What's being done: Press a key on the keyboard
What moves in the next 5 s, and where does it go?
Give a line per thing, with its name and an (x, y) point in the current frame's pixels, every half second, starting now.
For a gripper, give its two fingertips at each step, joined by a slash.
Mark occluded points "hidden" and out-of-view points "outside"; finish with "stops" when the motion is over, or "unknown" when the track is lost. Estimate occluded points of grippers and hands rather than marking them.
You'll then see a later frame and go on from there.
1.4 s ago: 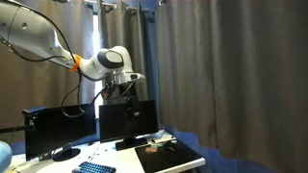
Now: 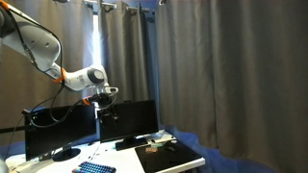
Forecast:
gripper: (117, 123)/(107, 126) (107, 130)/(94, 133) (103, 136)/(89, 138) (101, 136)/(88, 139) (91, 144)/(78, 145) (88, 149)/(82, 149) (88, 153)/(87, 153) (87, 156)/(87, 156) (86, 158)/(86, 158) (85, 160)/(85, 160) (85, 160)/(85, 160)

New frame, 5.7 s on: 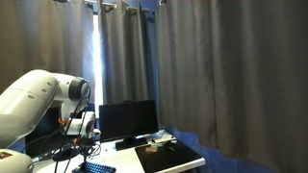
gripper: (86, 160)/(86, 160) (87, 160)/(86, 160) (86, 161)/(86, 161) (86, 161)/(86, 161) (86, 161)/(86, 161) (86, 161)/(86, 161) (88, 159)/(88, 159) (91, 157)/(88, 157) (96, 149)/(86, 149) (100, 141)/(88, 141) (96, 134)/(84, 133)

